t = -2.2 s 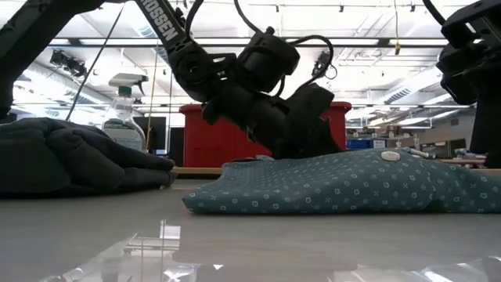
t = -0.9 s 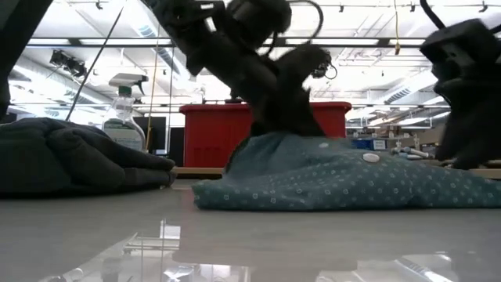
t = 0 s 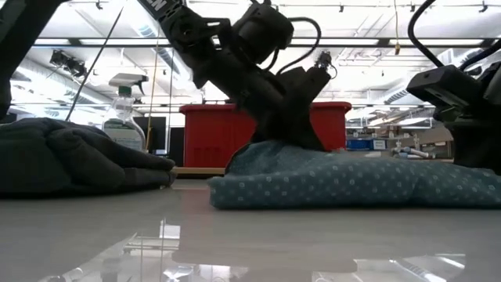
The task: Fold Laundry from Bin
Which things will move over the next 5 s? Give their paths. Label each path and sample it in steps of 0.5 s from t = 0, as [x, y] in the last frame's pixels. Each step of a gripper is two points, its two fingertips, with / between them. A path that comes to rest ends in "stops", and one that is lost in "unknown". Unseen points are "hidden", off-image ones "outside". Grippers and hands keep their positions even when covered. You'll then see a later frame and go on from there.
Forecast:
teal patterned shirt: [352, 179] [372, 176] [374, 177] [374, 177] [379, 178] [382, 177] [383, 177] [382, 180] [370, 182] [355, 184] [352, 184]
robot's left gripper: [324, 156]/[325, 155] [326, 148]/[330, 146] [312, 138]/[322, 129] [255, 133]/[257, 120] [238, 193]/[240, 178] [264, 100]/[269, 76] [287, 202]/[302, 181] [243, 226]/[255, 204] [166, 218]/[174, 194] [167, 177]/[177, 154] [200, 126]/[211, 104]
robot's right gripper: [473, 215]/[474, 216] outside [488, 149]/outside [425, 160]/[434, 167] [495, 168]/[499, 176] [472, 132]/[470, 138] [412, 166]/[413, 167] [402, 179]/[400, 187] [400, 190]/[399, 196] [408, 168]/[408, 169] [334, 113]/[334, 113]

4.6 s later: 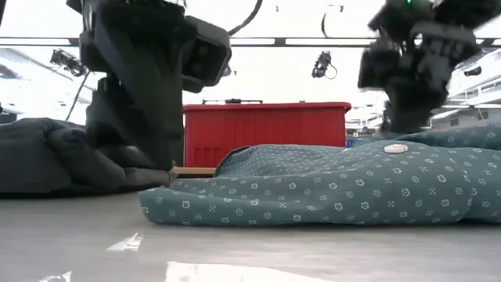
robot's left gripper: [165, 161]/[174, 137] [212, 123]/[223, 102] [246, 128]/[256, 112] [243, 137]/[253, 125] [244, 140]/[253, 129] [245, 141]/[255, 131] [246, 144]/[256, 136] [283, 105]/[293, 91] [312, 96]/[320, 78] [454, 103]/[499, 67] [488, 149]/outside
robot's right gripper: [387, 143]/[387, 143] [331, 121]/[331, 121] [353, 149]/[348, 159] [349, 175]/[347, 181] [349, 139]/[348, 140] [359, 75]/[359, 75] [298, 129]/[298, 129] [286, 144]/[284, 146] [347, 121]/[357, 137] [425, 132]/[434, 149] [448, 147]/[454, 161]

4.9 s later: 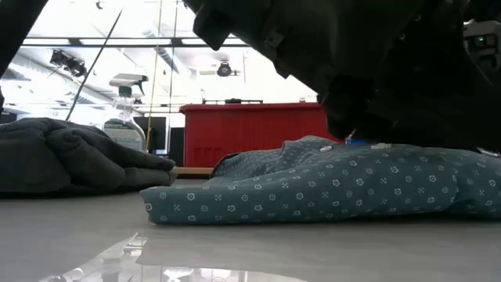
teal patterned shirt: [344, 183] [336, 185] [327, 184] [315, 166] [319, 193] [321, 201] [321, 201] [327, 198] [318, 168] [352, 106] [344, 150]
robot's left gripper: [474, 151]/outside [481, 205]/outside [499, 218]/outside outside outside [297, 15]/outside [212, 126]/[146, 62] [185, 224]/[120, 267] [191, 249]/[189, 251] outside [255, 96]/[256, 96]
robot's right gripper: [446, 140]/[453, 156] [440, 177]/[443, 189] [424, 195]/[424, 197] [390, 187]/[390, 187] [414, 182]/[408, 183] [436, 77]/[413, 103] outside/[499, 78] outside outside outside [379, 117]/[379, 117]

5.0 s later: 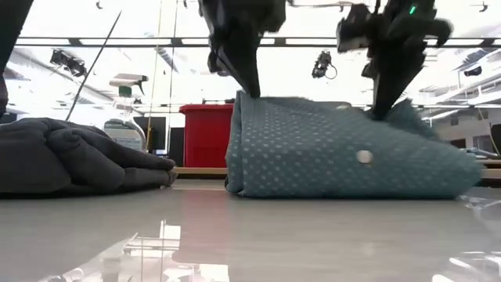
teal patterned shirt: [344, 150] [331, 163] [326, 168] [326, 168] [326, 170] [332, 171] [344, 169] [355, 164] [366, 156] [377, 148] [375, 157]
robot's left gripper: [255, 96]/[256, 96] [254, 164]/[254, 164] [256, 125]/[260, 123] [282, 104]/[286, 95] [272, 151]/[279, 152] [268, 180]/[271, 183] [270, 193]/[271, 193] [270, 131]/[270, 130] [290, 38]/[291, 36] [290, 107]/[291, 106] [307, 131]/[308, 130]
robot's right gripper: [379, 117]/[379, 117] [359, 161]/[359, 161] [337, 126]/[339, 131] [369, 93]/[356, 103] [370, 152]/[366, 148] [366, 190]/[365, 187] [385, 181]/[385, 182] [476, 110]/[474, 113] [490, 35]/[489, 39] [413, 116]/[414, 118] [406, 157]/[407, 159]

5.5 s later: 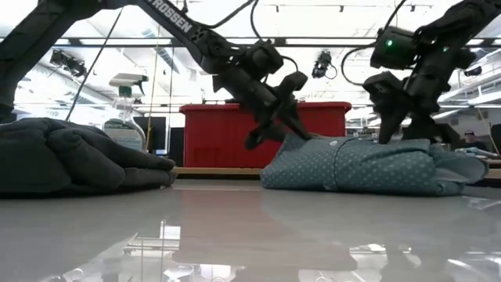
teal patterned shirt: [372, 167] [372, 167] [372, 168] [372, 169] [372, 171] [368, 170] [364, 169] [365, 167] [365, 170] [382, 170] [389, 173]
robot's left gripper: [302, 146]/[310, 138] [279, 126]/[285, 113] [316, 120]/[321, 107] [314, 169]/[321, 159] [306, 93]/[311, 79] [328, 143]/[338, 133] [338, 120]/[347, 105] [359, 133]/[369, 119] [379, 143]/[389, 128] [390, 127]/[395, 105] [388, 130]/[393, 110]
robot's right gripper: [382, 146]/[398, 158] [366, 102]/[379, 116] [344, 128]/[351, 137] [354, 176]/[355, 178] [368, 107]/[368, 108] [443, 169]/[444, 169] [390, 150]/[390, 150] [444, 158]/[445, 159] [385, 177]/[385, 177] [399, 81]/[399, 81] [448, 153]/[448, 153]

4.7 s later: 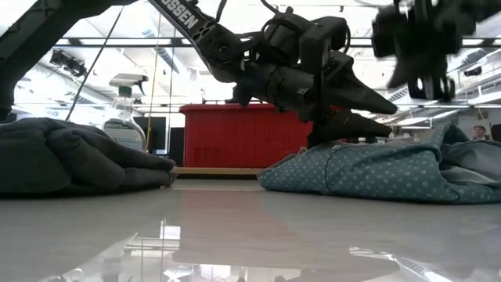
teal patterned shirt: [389, 170] [389, 175] [389, 174] [389, 174] [389, 174] [389, 176] [381, 168] [361, 151] [346, 156] [341, 165] [337, 172]
robot's left gripper: [390, 129]/[394, 108] [387, 132]/[393, 112] [335, 102]/[339, 85] [306, 127]/[294, 134] [318, 140]/[301, 154] [323, 183]/[309, 198] [303, 195]/[302, 196] [247, 131]/[245, 130] [224, 111]/[208, 94] [225, 127]/[229, 91] [214, 172]/[236, 131]
robot's right gripper: [393, 89]/[393, 89] [480, 193]/[480, 193] [429, 113]/[428, 120] [417, 76]/[405, 100] [392, 143]/[402, 150] [416, 206]/[429, 200] [432, 183]/[433, 184] [390, 86]/[391, 90] [348, 38]/[378, 83] [404, 52]/[468, 90] [415, 101]/[488, 150]

